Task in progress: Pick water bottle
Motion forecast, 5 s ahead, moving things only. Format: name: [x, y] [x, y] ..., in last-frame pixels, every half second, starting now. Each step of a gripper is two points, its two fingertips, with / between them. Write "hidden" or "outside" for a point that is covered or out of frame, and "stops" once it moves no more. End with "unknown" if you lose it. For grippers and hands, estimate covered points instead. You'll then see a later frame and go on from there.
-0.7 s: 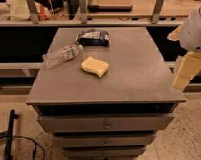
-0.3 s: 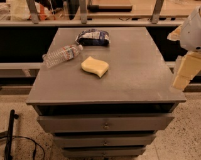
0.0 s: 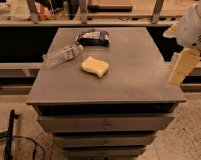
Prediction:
robot gripper: [164, 35]/[171, 86] [149, 30]/[157, 76] [134, 26]/[142, 68] [118, 24]/[127, 62] [101, 24]/[111, 58] [87, 23]/[98, 57] [73, 22]/[86, 56] [65, 27]/[79, 58] [59, 31]/[74, 60] [57, 37]/[71, 62] [58, 44]/[67, 61]

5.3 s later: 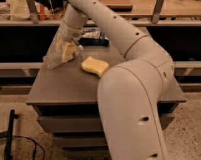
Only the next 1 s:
clear plastic water bottle: [62, 57] [67, 51] [73, 46]
robot gripper: [58, 50]/[64, 61] [64, 44]/[69, 56] [69, 38]/[73, 51]

